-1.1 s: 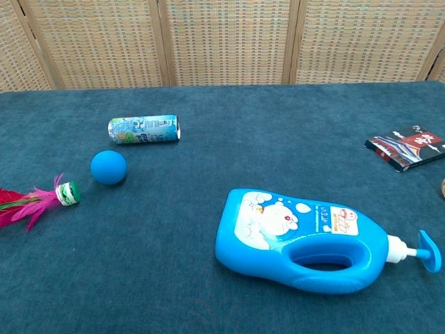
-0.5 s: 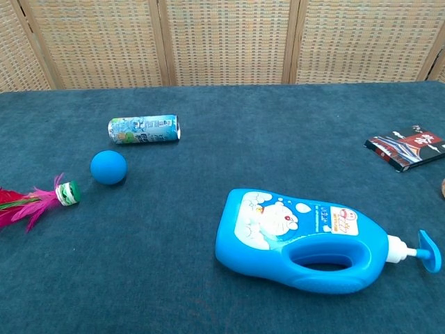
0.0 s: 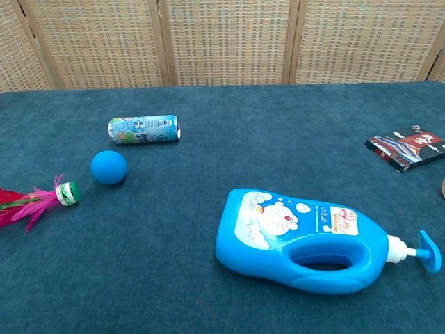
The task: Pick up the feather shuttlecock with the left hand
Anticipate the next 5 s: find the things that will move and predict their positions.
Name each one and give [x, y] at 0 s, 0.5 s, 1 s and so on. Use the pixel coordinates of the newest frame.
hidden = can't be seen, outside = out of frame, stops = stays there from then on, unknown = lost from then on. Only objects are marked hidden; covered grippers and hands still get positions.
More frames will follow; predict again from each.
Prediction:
colorful feather shuttlecock: [33, 203] [33, 203] [33, 203] [33, 203] [33, 203] [33, 203] [33, 203] [31, 198] [20, 186] [5, 173] [15, 158]

